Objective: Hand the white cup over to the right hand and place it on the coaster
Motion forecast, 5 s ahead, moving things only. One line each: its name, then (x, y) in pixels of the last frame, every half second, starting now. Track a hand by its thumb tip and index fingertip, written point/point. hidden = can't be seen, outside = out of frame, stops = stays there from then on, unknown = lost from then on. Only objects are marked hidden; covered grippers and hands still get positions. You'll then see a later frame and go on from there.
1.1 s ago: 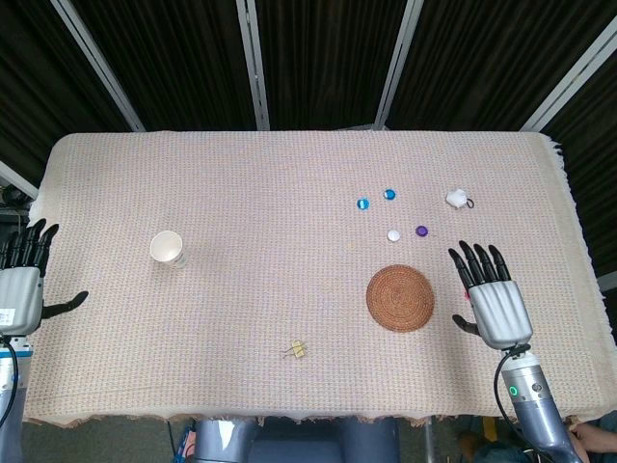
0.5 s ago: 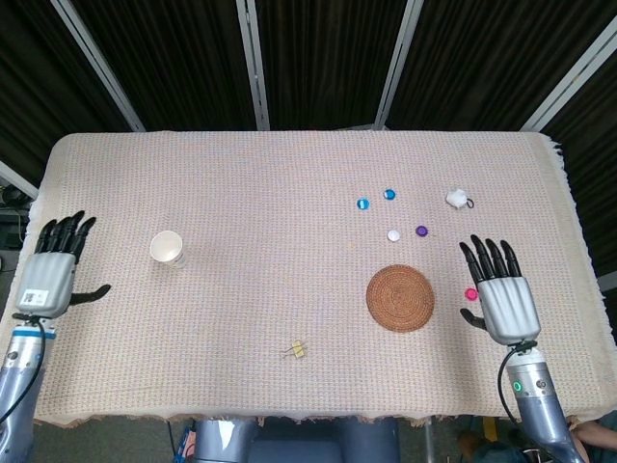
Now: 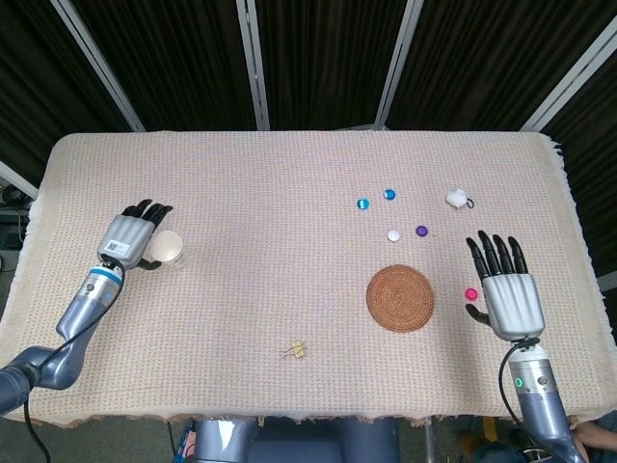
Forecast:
white paper cup: (169, 249) (171, 254) (219, 258) (277, 277) (291, 279) (289, 279) (289, 279) (289, 279) (288, 280) (310, 281) (368, 276)
left hand: (160, 263)/(173, 207) (168, 265)/(173, 235) (218, 271)/(225, 245) (271, 290)/(285, 258) (257, 286)/(279, 227) (160, 260)/(151, 189) (97, 284)/(72, 212) (79, 285)/(50, 213) (77, 283)/(49, 211) (79, 283)/(53, 212) (87, 287)/(65, 216)
right hand: (467, 306)/(468, 238) (468, 304)/(470, 237) (472, 302)/(477, 233) (480, 297)/(487, 229) (479, 298)/(485, 231) (462, 306)/(461, 239) (410, 316)/(387, 254) (336, 309)/(304, 253) (299, 298)/(276, 256) (318, 292)/(306, 262) (373, 287)/(364, 257)

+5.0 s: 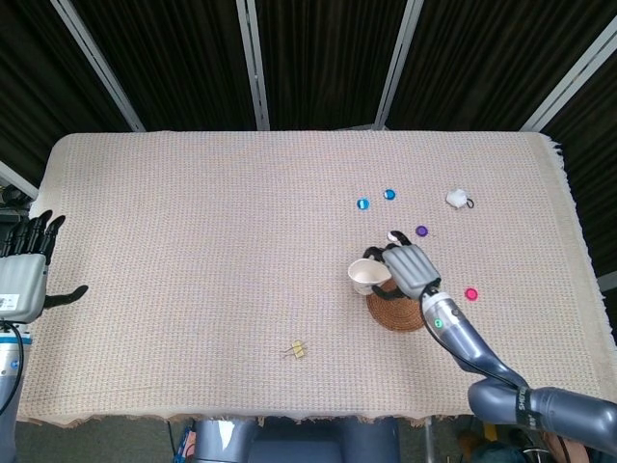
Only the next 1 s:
white paper cup: (368, 276) (399, 287) (403, 289)
right hand: (373, 287)/(364, 257) (403, 299)/(395, 268) (412, 310)/(400, 259)

